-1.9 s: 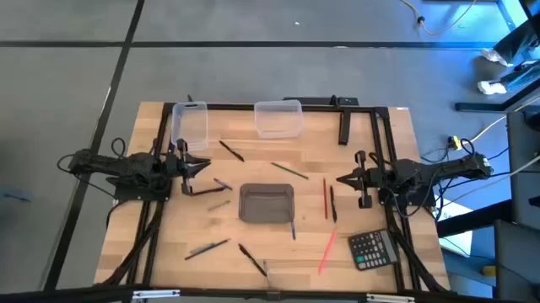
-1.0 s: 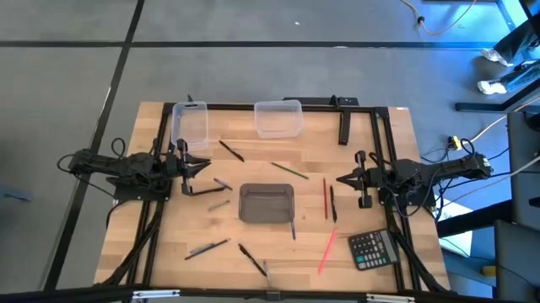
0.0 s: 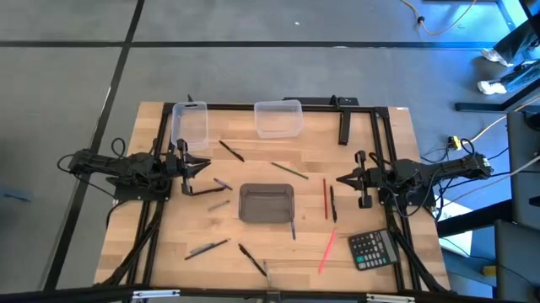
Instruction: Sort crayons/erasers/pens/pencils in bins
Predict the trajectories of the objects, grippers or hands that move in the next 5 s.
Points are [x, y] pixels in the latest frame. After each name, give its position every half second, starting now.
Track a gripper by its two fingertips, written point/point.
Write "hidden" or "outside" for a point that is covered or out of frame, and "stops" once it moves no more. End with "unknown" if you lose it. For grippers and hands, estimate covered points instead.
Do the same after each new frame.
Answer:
robot's left gripper: [211, 161]/[211, 163] [211, 161]/[211, 163] [209, 157]/[209, 159] [202, 136]/[203, 137] [216, 139]/[216, 139] [217, 128]/[218, 129] [233, 147]/[234, 150] [233, 148]/[233, 152] [233, 149]/[233, 153] [228, 141]/[229, 145] [221, 152]/[224, 155]
robot's right gripper: [337, 179]/[337, 179] [341, 174]/[341, 174] [340, 155]/[340, 155] [339, 144]/[342, 141] [338, 137]/[342, 134] [343, 130]/[348, 126] [327, 120]/[332, 115] [295, 123]/[298, 117] [285, 125]/[288, 119] stops

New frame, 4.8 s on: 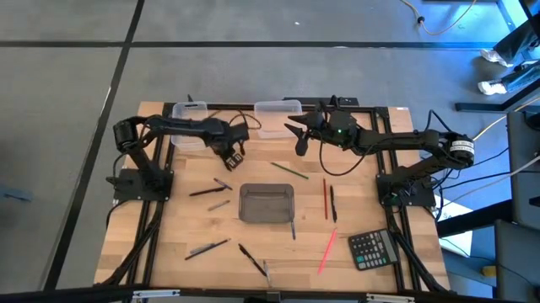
black pen: hidden hidden hidden [225, 159] [223, 159] [223, 155] [212, 144] [197, 132] [190, 128] [190, 131] [193, 134]
robot's left gripper: [223, 152]/[226, 154] [219, 154]/[224, 157] [218, 157]/[226, 160] [220, 160]/[226, 163] [223, 159]/[225, 160] [225, 157]/[226, 158] [215, 129]/[217, 130] [190, 119]/[192, 120] [192, 127]/[194, 127] [190, 134]/[192, 134] [192, 130]/[194, 130]

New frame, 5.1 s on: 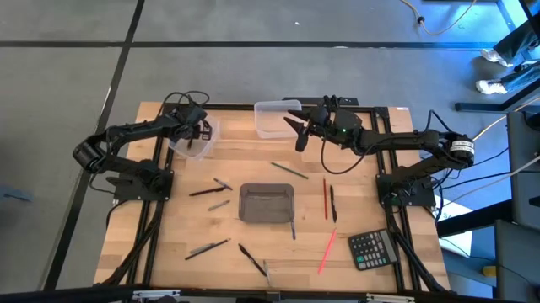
black pen: [208, 192] [208, 192] [208, 192] [208, 192] [208, 191] [208, 191] hidden [199, 138] stops
purple crayon: [223, 183] [223, 183] [223, 183] [223, 183] [224, 179] [226, 173] [230, 163] [234, 149] [237, 140] stops
robot's left gripper: [191, 131]/[194, 131] [207, 125]/[212, 127] [238, 142]/[240, 148] [216, 178]/[218, 184] [205, 191]/[208, 196] [206, 189]/[208, 192] [213, 183]/[214, 184] [213, 136]/[214, 137] [194, 140]/[196, 141] [192, 134]/[198, 137] [206, 130]/[211, 134]

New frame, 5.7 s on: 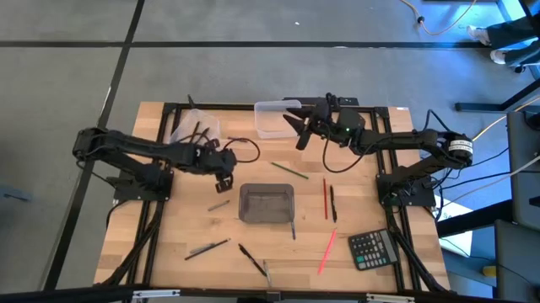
black pen: [252, 260] [252, 260] [252, 260] [252, 260] [252, 260] [253, 257] [253, 249] [233, 186] [201, 129] hidden hidden
gray crayon: [267, 272] [267, 272] [267, 272] [267, 272] [267, 272] [273, 270] [296, 261] [312, 254] [316, 252] stops
robot's left gripper: [230, 162]/[232, 169] [254, 185]/[254, 191] [243, 250]/[240, 256] [254, 260]/[251, 266] [253, 254]/[250, 259] [252, 253]/[250, 257] [251, 252]/[250, 253] [241, 190]/[241, 191] [199, 132]/[199, 133] [188, 136]/[189, 136] [193, 141]/[194, 141]
robot's right gripper: [283, 116]/[286, 110] [272, 164]/[272, 156] [300, 180]/[302, 172] [290, 183]/[292, 175] [289, 185]/[291, 177] [291, 176]/[293, 168] [292, 172]/[295, 164] [293, 169]/[296, 161] [293, 167]/[296, 159] stops

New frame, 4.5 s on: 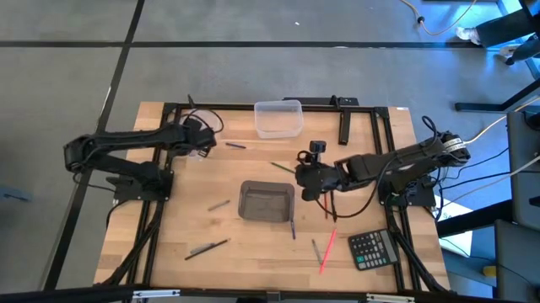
robot's left gripper: [188, 136]/[189, 136] [193, 141]/[194, 141] [190, 140]/[195, 142] [194, 137]/[199, 140] [240, 138]/[243, 143] [286, 165]/[287, 171] [314, 181]/[314, 187] [333, 191]/[333, 197] [342, 203]/[341, 208] [337, 199]/[337, 205] [334, 199]/[331, 205]
robot's right gripper: [296, 168]/[297, 160] [297, 167]/[298, 159] [300, 161]/[304, 153] [302, 157]/[306, 150] [313, 160]/[318, 153] [330, 162]/[335, 155] [335, 160]/[340, 153] [341, 156]/[347, 149] [340, 156]/[346, 150] [341, 157]/[346, 151] [346, 159]/[351, 152]

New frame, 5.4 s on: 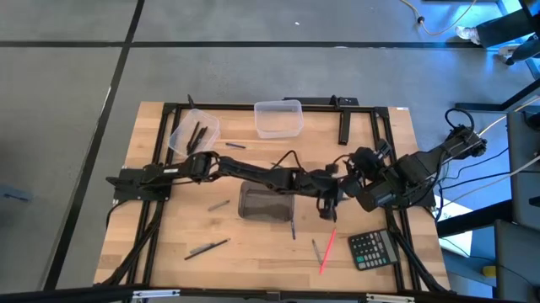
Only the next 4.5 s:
robot's left gripper: [351, 191]/[350, 197] [345, 193]/[343, 199] [340, 200]/[335, 204] [339, 198]/[334, 202] [343, 186]/[340, 191] [338, 149]/[336, 155] [328, 153]/[327, 157] [329, 162]/[328, 165] [329, 137]/[329, 140] [326, 164]/[325, 167]
robot's right gripper: [344, 162]/[350, 155] [346, 170]/[352, 165] [350, 156]/[356, 150] [352, 148]/[358, 143] [353, 153]/[359, 149] [351, 176]/[358, 173] [331, 201]/[336, 198] [331, 203]/[337, 199] [337, 192]/[338, 191] [336, 185]/[337, 183]

